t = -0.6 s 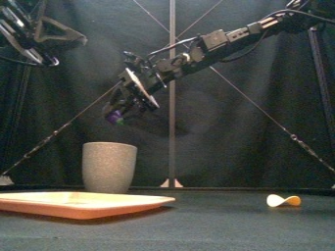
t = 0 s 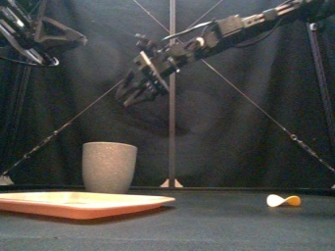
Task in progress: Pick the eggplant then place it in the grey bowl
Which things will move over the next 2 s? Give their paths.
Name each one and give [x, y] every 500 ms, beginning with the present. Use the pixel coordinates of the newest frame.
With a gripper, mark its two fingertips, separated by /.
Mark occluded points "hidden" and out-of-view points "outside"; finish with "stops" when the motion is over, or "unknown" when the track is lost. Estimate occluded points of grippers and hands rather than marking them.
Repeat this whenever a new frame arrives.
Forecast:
right gripper: [116, 99]/[125, 106] [195, 51]/[197, 62] [260, 28]/[255, 43] [279, 27]/[268, 45] [278, 24]/[266, 42]

